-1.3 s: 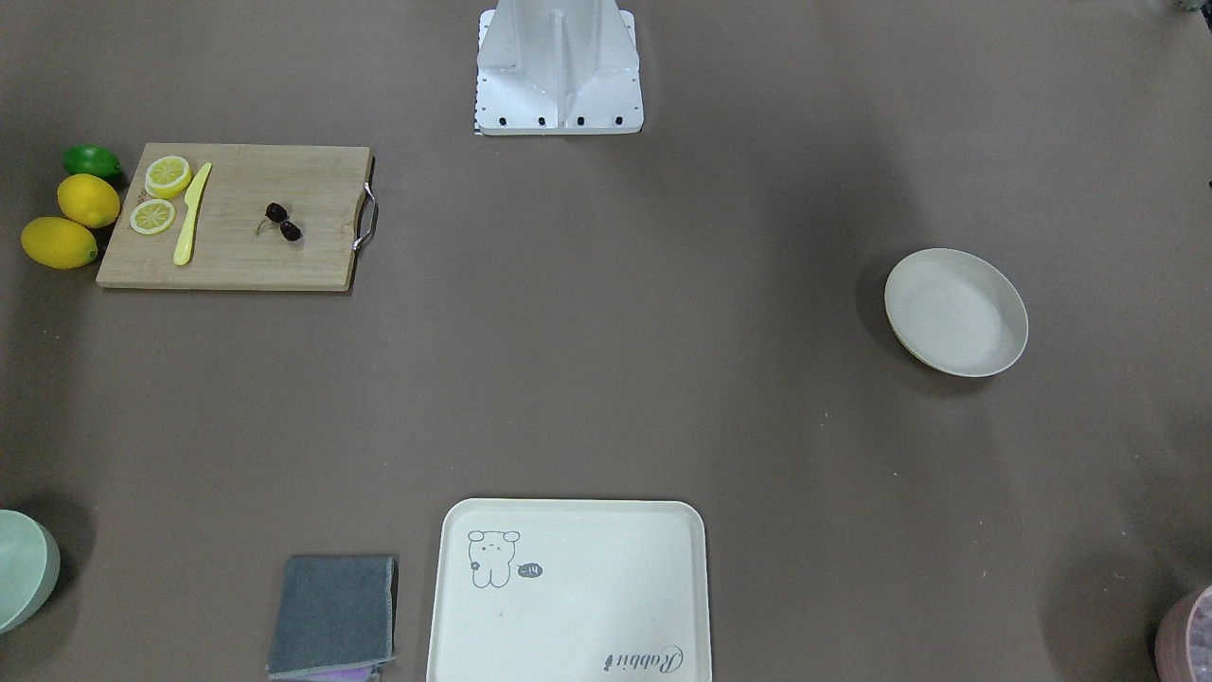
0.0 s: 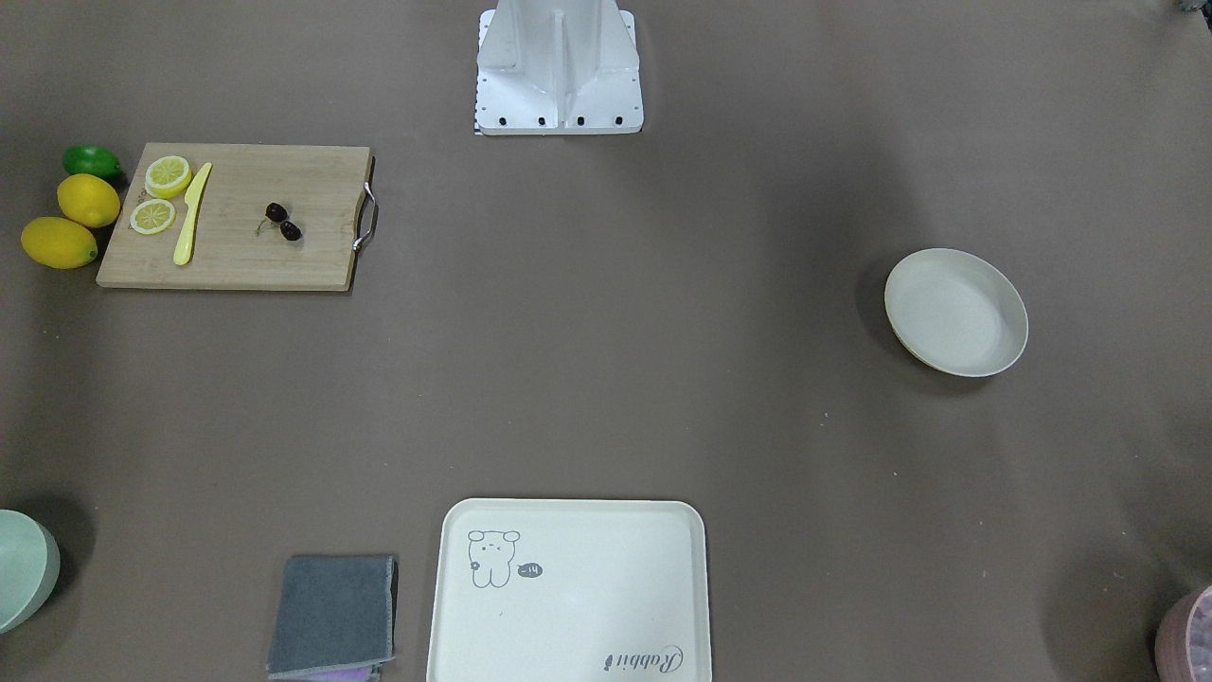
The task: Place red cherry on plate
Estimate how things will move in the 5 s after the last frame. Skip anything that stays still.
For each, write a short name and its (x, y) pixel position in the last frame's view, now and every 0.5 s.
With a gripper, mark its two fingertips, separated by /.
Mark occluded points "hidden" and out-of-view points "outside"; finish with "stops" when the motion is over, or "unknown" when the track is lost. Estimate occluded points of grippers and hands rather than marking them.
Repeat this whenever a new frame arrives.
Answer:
round white plate: (956, 313) (956, 313) (956, 313) (956, 313) (956, 313) (956, 313) (951, 310) (937, 303) (924, 296) (901, 279) (873, 254)
robot's left gripper: outside outside/(1162, 200) (1140, 250)/(1092, 229) (1069, 301)/(1023, 284) (1051, 311)/(1006, 295) (1052, 317)/(1011, 303) (1037, 319)/(1018, 312) (1007, 322)/(1004, 322) (979, 315)/(977, 314) (986, 299)/(984, 298) (974, 264)/(972, 264)

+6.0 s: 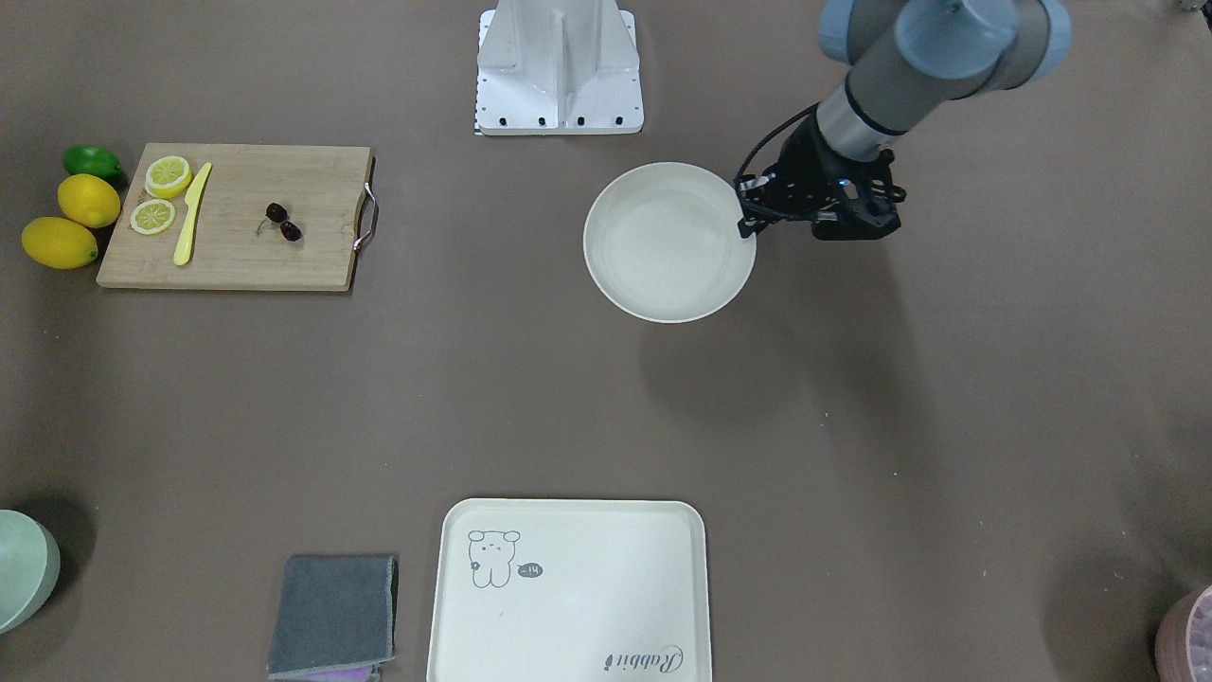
round white plate: (669, 243) (623, 258) (577, 273) (564, 283) (560, 292) stops
robot's left gripper: (747, 233)/(744, 233) (674, 239)/(671, 239) (638, 264)/(635, 265) (631, 278)/(629, 278) (648, 279)/(610, 278) (695, 268)/(639, 265) (864, 282)/(810, 275) (1029, 267)/(981, 260) (1153, 289)/(1110, 286) (1208, 305)/(1161, 303) (1158, 267)/(1109, 255)

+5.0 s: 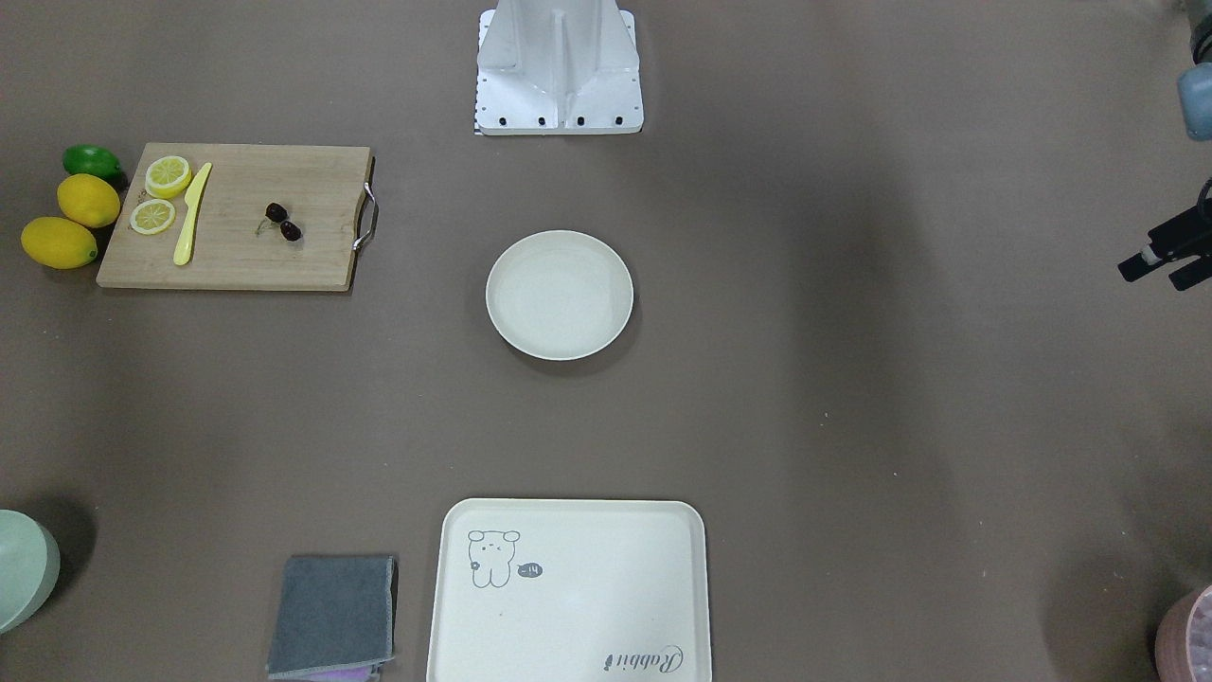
robot's left gripper: (1157, 265)/(1108, 252) (1146, 237)/(1096, 221) (1146, 229)/(1095, 213) (1146, 226)/(1096, 212) (1148, 228)/(1097, 214) (1152, 236)/(1099, 224) (1146, 241)/(1093, 231) (1144, 254)/(1090, 248) stops
robot's right gripper: outside outside outside (120, 62)/(28, 81) (215, 153)/(133, 169) (264, 206)/(190, 217) (290, 199)/(219, 208) (314, 202)/(251, 211) (328, 205)/(272, 216) (323, 204)/(269, 215) (312, 208)/(260, 218)

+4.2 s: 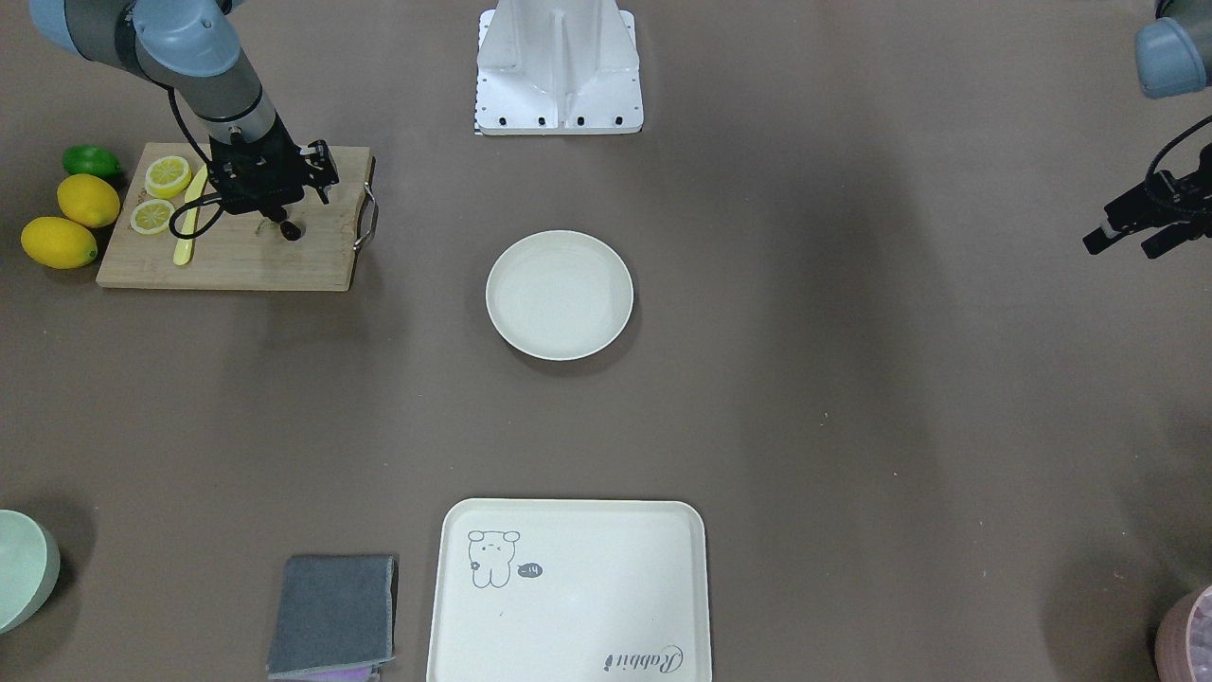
pair of dark red cherries: (282, 222) (282, 222) (282, 222) (283, 220) (284, 217) (241, 182) (187, 140) (253, 137) (401, 170) (539, 204) (551, 243)
robot's left gripper: (1144, 254)/(1089, 249) (1145, 253)/(1090, 248) (1145, 253)/(1090, 248) (1144, 252)/(1088, 247) (1144, 249)/(1089, 243) (1144, 243)/(1087, 233) (1141, 235)/(1083, 222) (1141, 221)/(1083, 207) (1141, 214)/(1083, 201) (1142, 216)/(1084, 203) (1147, 220)/(1088, 209)
robot's right gripper: (329, 203)/(274, 214) (319, 206)/(265, 216) (306, 208)/(256, 217) (281, 214)/(268, 217) (282, 201)/(269, 203) (225, 147)/(213, 149) (159, 106)/(145, 107) (228, 94)/(214, 96) (404, 109)/(391, 110) (535, 187)/(523, 188) (565, 257)/(554, 257)

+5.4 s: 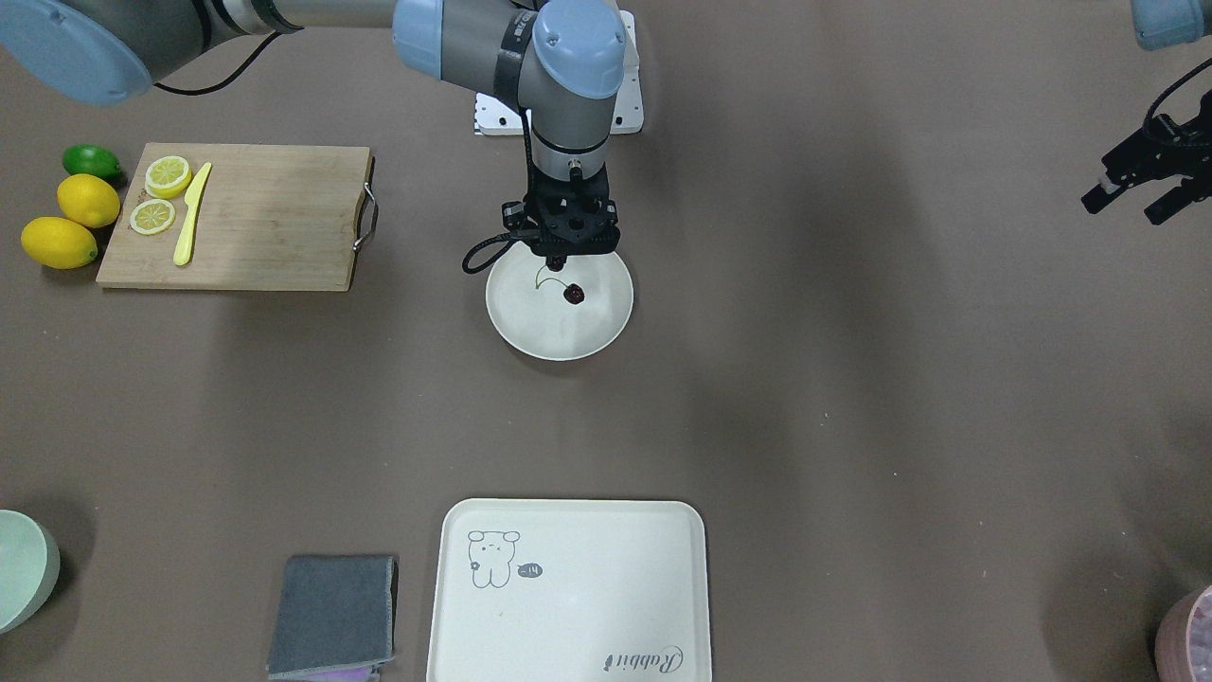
robot's left gripper: (1149, 220)/(1090, 209) (1149, 214)/(1090, 204) (1148, 212)/(1089, 201) (1145, 222)/(1088, 213) (1156, 258)/(1099, 250) (1152, 245)/(1099, 227) (1131, 191)/(1083, 164) (1130, 189)/(1081, 162) (1138, 213)/(1086, 190) (1135, 247)/(1085, 217) (1194, 269)/(1155, 242)
robot's right gripper: (555, 267)/(545, 268) (569, 267)/(528, 268) (559, 250)/(489, 252) (352, 230)/(268, 234) (112, 191)/(16, 199) outside outside outside outside outside outside

